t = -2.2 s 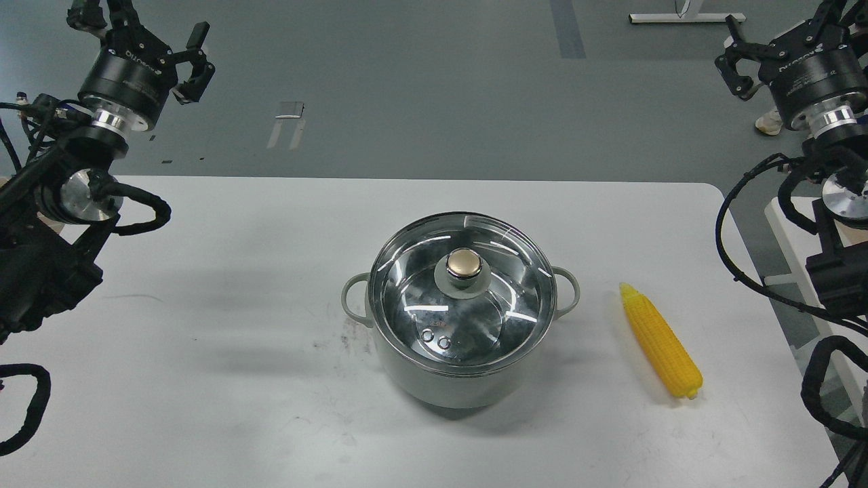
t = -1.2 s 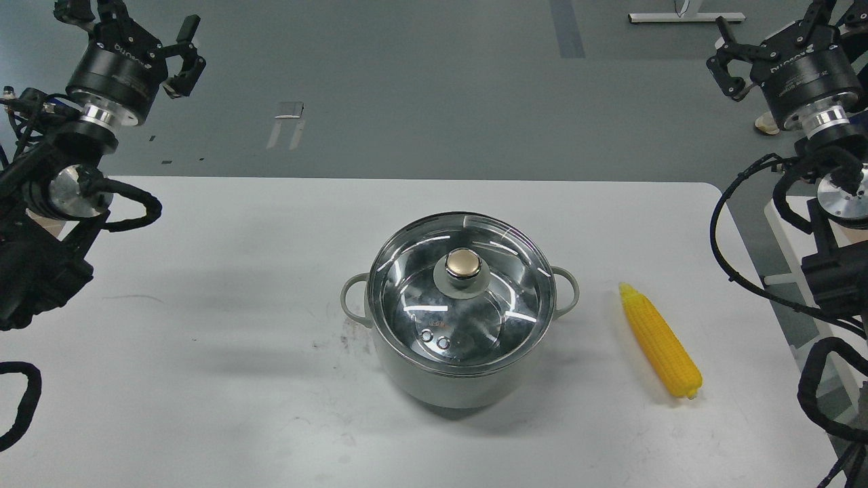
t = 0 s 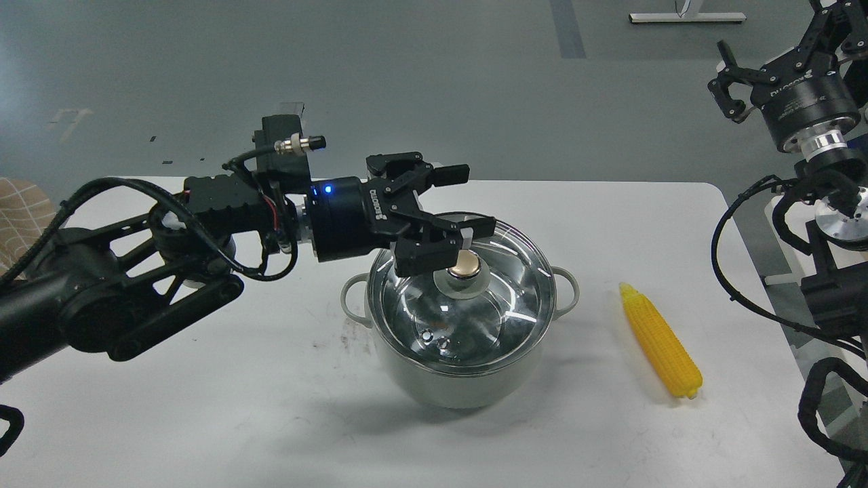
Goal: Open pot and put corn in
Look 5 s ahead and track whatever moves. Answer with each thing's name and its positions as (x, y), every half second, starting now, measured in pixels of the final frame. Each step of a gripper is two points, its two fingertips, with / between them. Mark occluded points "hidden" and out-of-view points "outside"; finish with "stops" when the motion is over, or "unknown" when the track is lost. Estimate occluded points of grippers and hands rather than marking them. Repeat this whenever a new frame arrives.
glass pot lid: (461, 291) (461, 291) (463, 291) (437, 251) (353, 202) (171, 261) (151, 316) (149, 330) stops
robot's left gripper: (493, 233)/(470, 188) (479, 283)/(461, 238) (470, 281)/(459, 256) (470, 274)/(463, 255) (347, 150)/(335, 135) (155, 243)/(140, 236) (142, 300)/(126, 295) (149, 314)/(116, 306) (150, 307)/(107, 297) (108, 73)/(82, 95) outside
robot's right gripper: outside/(723, 40) outside/(721, 37) outside/(721, 39) outside/(720, 45) outside/(722, 44) (796, 9)/(720, 58) (795, 10)/(719, 58) (791, 10)/(715, 58) (794, 14)/(718, 62) outside/(744, 47) (714, 91)/(733, 129)

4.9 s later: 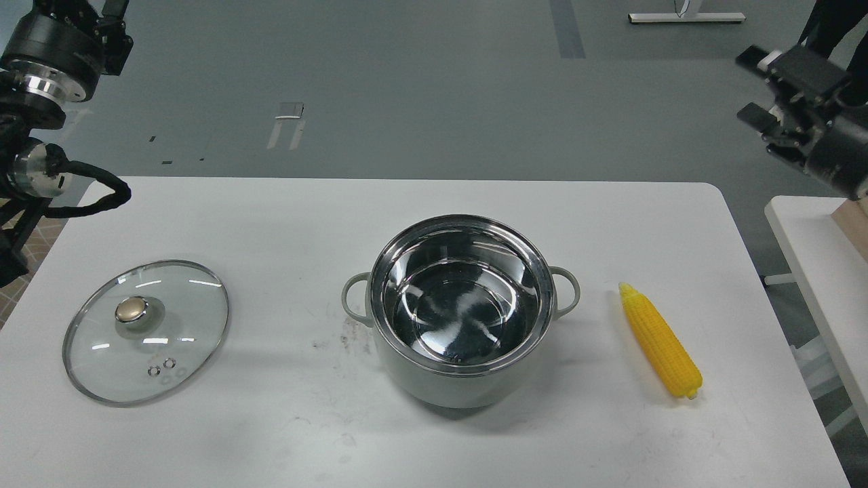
yellow corn cob: (662, 342) (662, 342) (663, 341) (670, 336) (677, 273) (600, 195) (459, 264) (453, 289) (453, 319) stops
robot's right gripper: (740, 59)/(739, 110) (651, 218)/(701, 216) (634, 331)/(677, 320) (648, 339)/(660, 337) (683, 272)/(683, 272) (541, 183)/(541, 183) (450, 270)/(456, 265) (433, 309)/(470, 274) (432, 307)/(473, 270) (466, 8)/(513, 24) outside

